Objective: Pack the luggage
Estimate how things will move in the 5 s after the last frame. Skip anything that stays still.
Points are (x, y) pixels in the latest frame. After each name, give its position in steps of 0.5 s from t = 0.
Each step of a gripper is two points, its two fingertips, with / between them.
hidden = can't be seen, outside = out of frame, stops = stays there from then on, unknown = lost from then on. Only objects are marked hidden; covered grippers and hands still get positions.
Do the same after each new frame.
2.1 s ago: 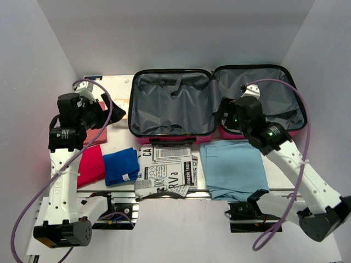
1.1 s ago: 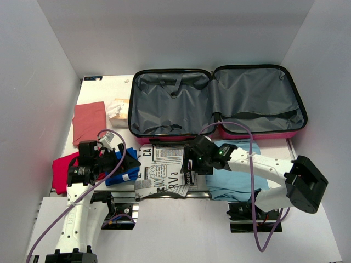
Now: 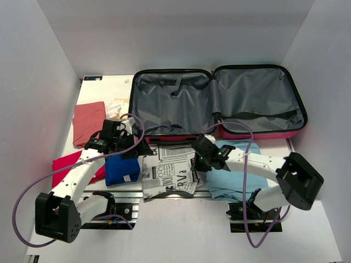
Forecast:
newspaper-print folded garment: (171, 171) (181, 171) (181, 171) (182, 164) (185, 145) (193, 103) (190, 94) (183, 95) stops
robot's left gripper: (139, 156)/(153, 153) (147, 167)/(162, 166) (153, 175)/(166, 174) (163, 171)/(164, 171) (177, 138)/(178, 139) (186, 94)/(188, 94) (178, 89)/(180, 89) (168, 95)/(170, 95) (163, 100)/(165, 100) (155, 96)/(169, 94) (146, 105)/(162, 104)
robot's right gripper: (193, 168)/(195, 169) (205, 170)/(206, 171) (203, 170)/(205, 171) (202, 170)/(204, 170) (193, 141)/(195, 141) (198, 102)/(200, 102) (203, 93)/(205, 93) (196, 94)/(198, 94) (196, 95)/(198, 95) (189, 90)/(204, 92) (210, 123)/(227, 125)

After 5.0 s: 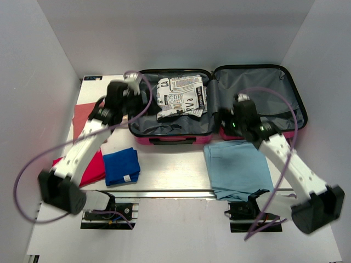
light blue folded garment: (238, 170) (233, 170) (210, 171) (194, 172) (194, 172) (196, 171) (198, 158) (194, 110) (187, 89) (184, 95) (184, 97)
robot's left gripper: (146, 110)/(161, 109) (142, 152)/(156, 150) (138, 166)/(152, 162) (148, 170)/(161, 166) (162, 176)/(176, 174) (175, 175)/(176, 175) (185, 163)/(188, 163) (183, 114)/(186, 114) (170, 90)/(173, 90) (166, 95)/(169, 95) (154, 93)/(169, 93)
robot's right gripper: (212, 129)/(229, 131) (210, 167)/(226, 168) (170, 175)/(185, 170) (186, 162)/(202, 162) (216, 174)/(232, 178) (211, 172)/(214, 172) (206, 157)/(208, 156) (196, 105)/(199, 105) (196, 84)/(198, 84) (195, 89)/(198, 89) (195, 88)/(205, 90)

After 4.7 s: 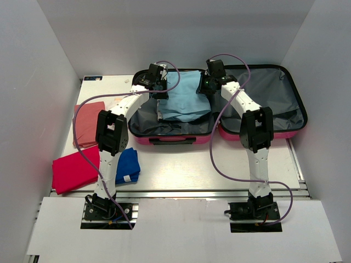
dark blue folded garment: (122, 167) (122, 167) (122, 167) (122, 167) (122, 167) (122, 167) (129, 166) (161, 167) (192, 172) (199, 173) (199, 173)
robot's left gripper: (163, 97)/(166, 97) (149, 87)/(165, 86) (160, 88)/(174, 87) (162, 92)/(176, 90) (123, 102)/(142, 95) (109, 166)/(125, 155) (129, 173)/(145, 165) (170, 169)/(186, 167) (203, 181)/(219, 185) (187, 181)/(204, 185) (174, 179)/(191, 178)
robot's right gripper: (198, 92)/(200, 92) (196, 79)/(210, 80) (189, 87)/(202, 89) (190, 90)/(204, 91) (195, 97)/(211, 97) (195, 128)/(210, 126) (200, 139)/(214, 138) (203, 140)/(218, 138) (212, 146)/(228, 146) (198, 146)/(211, 144) (211, 165)/(227, 165)

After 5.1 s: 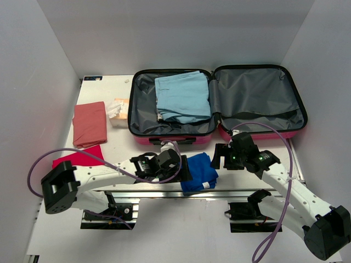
dark blue folded garment: (199, 173) (199, 173) (200, 169) (203, 140) (201, 110) (196, 118) (192, 122) (189, 122) stops
robot's left gripper: (175, 180)/(192, 178) (180, 180)/(194, 177) (191, 178)/(191, 178) (200, 146)/(200, 146) (195, 112)/(196, 112) (189, 123)/(190, 123) (180, 131)/(180, 131) (173, 133)/(181, 132) (166, 126)/(182, 125) (174, 125)/(178, 125) (171, 126)/(175, 126)
robot's right gripper: (211, 165)/(226, 166) (205, 172)/(219, 171) (206, 175)/(207, 175) (205, 143)/(205, 143) (200, 110)/(201, 110) (199, 121)/(200, 121) (196, 130)/(197, 130) (193, 130)/(199, 130) (192, 121)/(205, 120) (193, 121)/(196, 120) (192, 128)/(195, 128)

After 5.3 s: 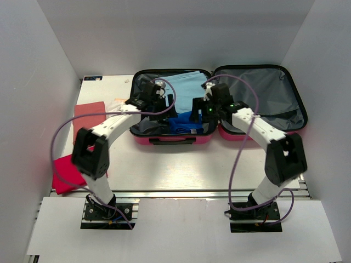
bright red folded garment: (78, 169) (78, 169) (78, 169) (80, 168) (101, 165) (133, 161) (165, 164) (186, 166) stops
robot's left gripper: (162, 118)/(177, 116) (111, 140)/(127, 128) (86, 159)/(97, 144) (88, 165)/(95, 154) (107, 156)/(108, 155) (150, 157)/(151, 156) (189, 156)/(190, 155) (201, 163)/(217, 160) (168, 159)/(187, 160) (148, 165)/(165, 164) (161, 160)/(172, 160)
robot's right gripper: (190, 119)/(202, 117) (193, 114)/(207, 111) (193, 126)/(206, 123) (198, 124)/(212, 121) (200, 126)/(214, 123) (199, 133)/(212, 130) (205, 142)/(219, 140) (214, 146)/(230, 148) (213, 160)/(228, 163) (202, 168)/(216, 171) (201, 172)/(213, 174)

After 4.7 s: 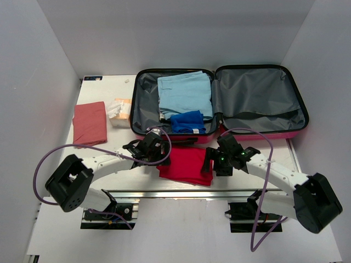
bright red folded garment: (186, 166) (187, 166) (192, 154) (196, 126) (191, 90) (187, 88) stops
robot's left gripper: (153, 162)/(170, 162) (169, 164)/(172, 164) (178, 161)/(180, 162) (191, 127)/(193, 128) (180, 90)/(182, 90) (174, 87)/(176, 87) (170, 89)/(172, 88) (161, 88)/(174, 84) (110, 94)/(126, 86) (86, 133)/(97, 121) (96, 147)/(105, 133)
robot's right gripper: (201, 172)/(216, 174) (206, 172)/(208, 173) (205, 166)/(205, 166) (206, 130)/(206, 130) (203, 90)/(203, 90) (201, 84)/(201, 84) (204, 87)/(204, 87) (200, 82)/(214, 83) (206, 79)/(221, 79) (205, 94)/(219, 94) (208, 106)/(223, 105)

